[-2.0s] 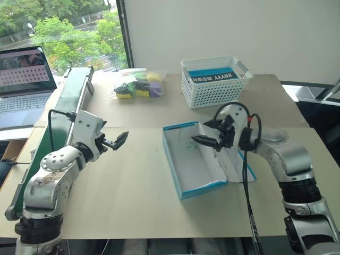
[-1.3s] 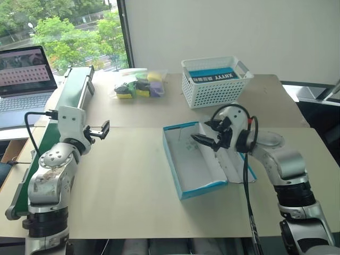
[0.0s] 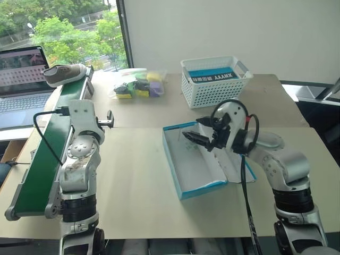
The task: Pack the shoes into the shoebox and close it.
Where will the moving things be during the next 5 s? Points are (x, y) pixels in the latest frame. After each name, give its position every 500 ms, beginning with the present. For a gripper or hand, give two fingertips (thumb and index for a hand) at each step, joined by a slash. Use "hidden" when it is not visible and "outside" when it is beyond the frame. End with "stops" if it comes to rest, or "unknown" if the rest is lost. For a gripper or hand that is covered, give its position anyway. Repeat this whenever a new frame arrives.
brown sneaker with white sole: (65, 74) (62, 77) (65, 76) (64, 89) (57, 106) (50, 122) (57, 105) (94, 73) (151, 81) (190, 88) (191, 89)
left gripper: (110, 110)/(79, 110) (83, 115)/(51, 116) (87, 114)/(55, 114) (82, 118)/(50, 119) (63, 127)/(30, 129) (55, 132)/(29, 132) (64, 115)/(43, 110) (101, 91)/(78, 81) (155, 98)/(133, 89) (193, 105)/(171, 96) (197, 110)/(171, 100)
right gripper: (182, 133)/(196, 120) (182, 132)/(196, 119) (183, 132)/(197, 118) (180, 133)/(194, 119) (174, 135)/(188, 121) (174, 135)/(188, 120) (175, 131)/(189, 116) (178, 114)/(191, 105) (187, 92)/(195, 89) (192, 78)/(199, 81) (199, 79)/(202, 82)

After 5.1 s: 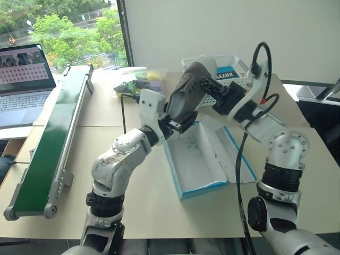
brown sneaker with white sole: (191, 89) (197, 98) (204, 117) (201, 154) (204, 164) stops
brown sneaker with white sole: hidden hidden hidden hidden (47, 47) (74, 67) (69, 78) (62, 95) (55, 114) (50, 131) (61, 112)
left gripper: (198, 111)/(171, 101) (176, 125)/(157, 113) (163, 150)/(149, 130) (166, 155)/(152, 134) (169, 155)/(155, 134) (168, 153)/(154, 133) (123, 109)/(94, 106) (73, 106)/(43, 108) (53, 105)/(27, 104) (56, 123)/(39, 115) (62, 104)/(54, 99)
right gripper: (200, 79)/(203, 83) (204, 88)/(207, 89) (207, 106)/(212, 103) (199, 142)/(204, 139) (196, 147)/(203, 140) (191, 120)/(201, 104) (174, 110)/(189, 98) (164, 124)/(178, 111) (162, 132)/(176, 117) (167, 130)/(181, 115) (169, 120)/(185, 108)
human hand: outside outside outside outside (38, 39)/(51, 36) (66, 56)/(78, 55) outside outside outside outside outside

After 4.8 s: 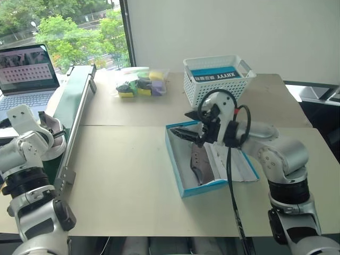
brown sneaker with white sole: (50, 137) (79, 73) (175, 85) (190, 83) (193, 85) (196, 114) (197, 146) (191, 153) (186, 161) (187, 160) (190, 161)
left gripper: (54, 129)/(44, 123) (75, 67)/(69, 64) (176, 79)/(170, 76) (190, 79)/(183, 75) (186, 95)/(175, 91) (164, 106)/(152, 101) (155, 109)/(144, 103) (157, 111)/(145, 105) (159, 114)/(147, 107) (166, 130)/(156, 121) (171, 140)/(165, 127)
right gripper: (169, 129)/(184, 114) (169, 107)/(185, 99) (192, 52)/(195, 60) (192, 61)/(197, 66) (196, 65)/(200, 69) (197, 96)/(202, 96) (191, 130)/(196, 126) (183, 140)/(188, 133) (175, 149)/(180, 140) (194, 132)/(199, 127) (241, 159)/(246, 157)

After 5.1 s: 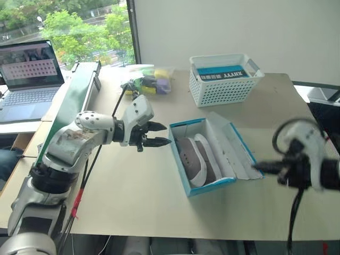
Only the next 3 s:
blue shoebox with hinged lid: (211, 153) (208, 151) (209, 151) (209, 149) (198, 149) (193, 154) (193, 154)
left gripper: (172, 141)/(167, 128) (172, 148)/(167, 125) (170, 144)/(165, 121) (169, 142)/(163, 118) (170, 138)/(163, 115) (169, 138)/(161, 115) (168, 141)/(159, 119)
right gripper: (252, 166)/(256, 164) (248, 197)/(251, 197) (238, 180)/(240, 180) (236, 166)/(239, 165) (221, 151)/(224, 150) (192, 166)/(197, 164) (186, 159)/(191, 156)

